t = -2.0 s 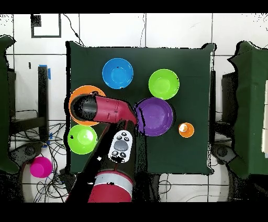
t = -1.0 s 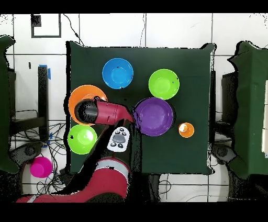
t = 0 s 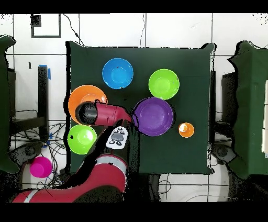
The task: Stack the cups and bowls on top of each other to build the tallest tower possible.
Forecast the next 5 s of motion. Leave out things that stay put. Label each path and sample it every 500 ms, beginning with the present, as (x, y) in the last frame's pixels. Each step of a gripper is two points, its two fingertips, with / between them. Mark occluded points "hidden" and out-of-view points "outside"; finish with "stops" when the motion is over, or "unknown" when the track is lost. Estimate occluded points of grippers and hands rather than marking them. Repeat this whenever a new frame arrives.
large orange bowl: (88, 105) (88, 102) (86, 99) (85, 96) (81, 93) (74, 95) (70, 96) (95, 91) (125, 87) (133, 94) (132, 95)
gripper: (104, 106)/(109, 111) (105, 105)/(107, 107) (104, 104)/(105, 106) (102, 102)/(104, 104) (94, 100)/(94, 100) (91, 106)/(91, 106) (90, 110)/(90, 110) (120, 106)/(120, 106) (156, 101)/(156, 101) (162, 102)/(162, 102) (159, 100)/(159, 100)

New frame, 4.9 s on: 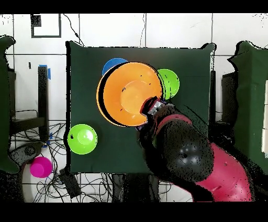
large orange bowl: (132, 94) (130, 98) (130, 102) (133, 104) (143, 105) (147, 105) (145, 107) (144, 111) (144, 114) (146, 111) (148, 110)
gripper: (160, 100)/(160, 100) (155, 103)/(155, 103) (155, 105)/(155, 105) (160, 107)/(160, 107) (171, 109)/(171, 109) (173, 108)/(173, 108) (171, 109)/(171, 109) (167, 112)/(167, 112) (166, 114)/(166, 114) (169, 112)/(169, 112) (171, 110)/(171, 110)

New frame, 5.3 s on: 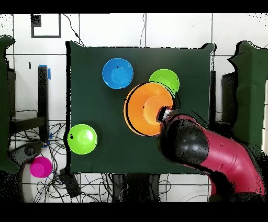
large orange bowl: (150, 109) (147, 106) (137, 108) (131, 111) (128, 110) (127, 110) (125, 115) (129, 120) (136, 120) (141, 119) (143, 119)
gripper: (174, 109)/(174, 109) (172, 107)/(172, 107) (161, 110)/(161, 110) (154, 112)/(154, 112) (153, 109)/(153, 109) (152, 108)/(152, 108) (149, 112)/(149, 112) (153, 118)/(153, 118) (161, 118)/(161, 118) (165, 116)/(165, 116) (167, 116)/(167, 116)

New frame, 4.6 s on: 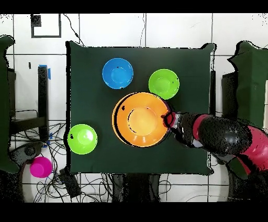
large orange bowl: (142, 119) (143, 119) (144, 118) (146, 117) (147, 118) (148, 118) (149, 118) (151, 116) stops
gripper: (166, 116)/(166, 116) (167, 115)/(167, 115) (167, 114)/(167, 114) (169, 113)/(169, 113) (170, 113)/(170, 113) (171, 113)/(171, 113) (171, 113)/(171, 113) (173, 111)/(173, 111) (174, 110)/(174, 110) (173, 110)/(173, 110) (172, 111)/(172, 111)

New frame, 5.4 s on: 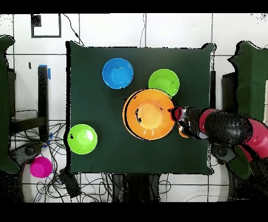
large orange bowl: (150, 114) (152, 112) (153, 112) (155, 111) (157, 112) (157, 115) (156, 118) (153, 121) stops
gripper: (172, 109)/(172, 109) (174, 106)/(174, 106) (174, 106)/(174, 106) (176, 106)/(176, 106) (179, 107)/(179, 107) (179, 109)/(179, 109) (176, 114)/(176, 114) (172, 119)/(172, 119) (172, 120)/(172, 120) (172, 120)/(172, 120) (174, 118)/(174, 118)

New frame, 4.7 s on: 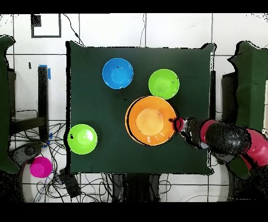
gripper: (172, 119)/(172, 119) (175, 117)/(175, 117) (176, 115)/(176, 115) (175, 114)/(175, 114) (175, 112)/(175, 112) (174, 112)/(174, 112) (171, 113)/(171, 113) stops

